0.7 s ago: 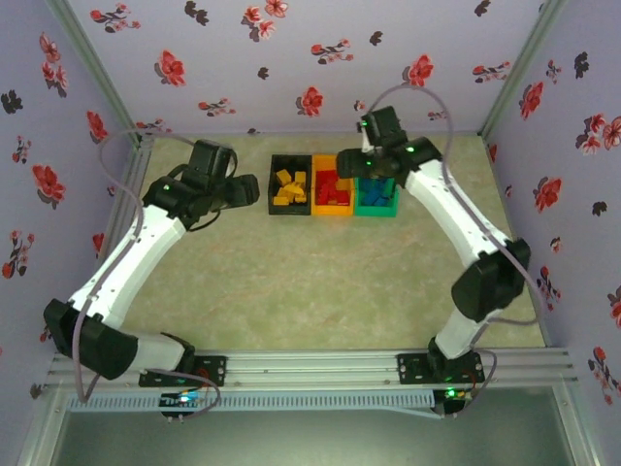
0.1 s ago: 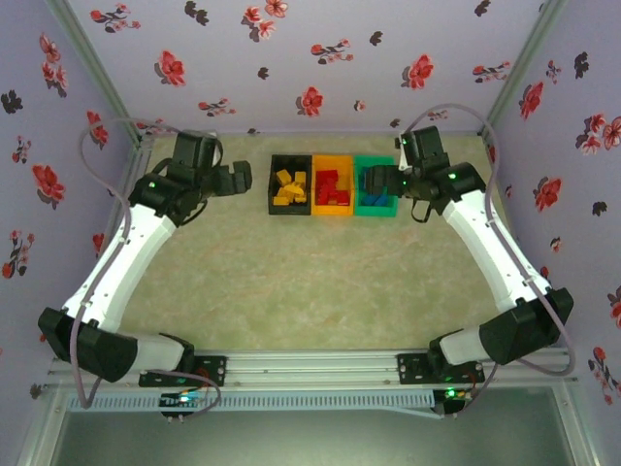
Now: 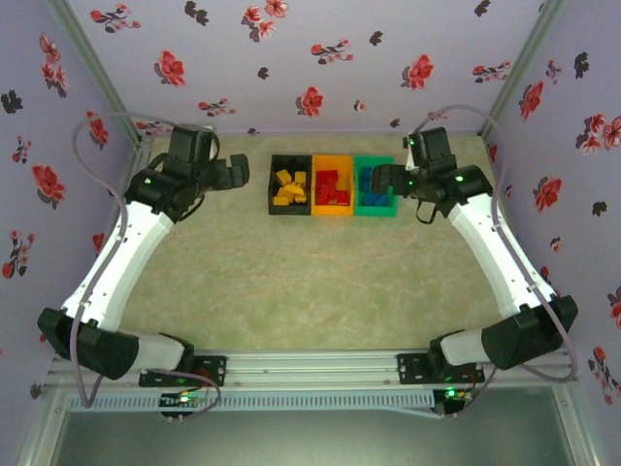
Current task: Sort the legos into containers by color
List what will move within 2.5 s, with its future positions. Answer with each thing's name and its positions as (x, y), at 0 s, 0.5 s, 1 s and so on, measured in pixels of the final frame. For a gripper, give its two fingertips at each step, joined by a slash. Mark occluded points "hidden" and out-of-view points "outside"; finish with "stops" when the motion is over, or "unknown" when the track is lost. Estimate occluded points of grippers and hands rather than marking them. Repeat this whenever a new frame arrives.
robot's left gripper: (198, 170)/(238, 165) (160, 157)/(202, 149) (134, 202)/(170, 189) (149, 234)/(180, 220) (167, 225)/(199, 219) (168, 219)/(200, 214)
robot's right gripper: (381, 180)/(418, 182) (409, 174)/(448, 180) (422, 181)/(457, 192) (423, 197)/(458, 206) (419, 201)/(454, 207) (419, 230)/(451, 237)

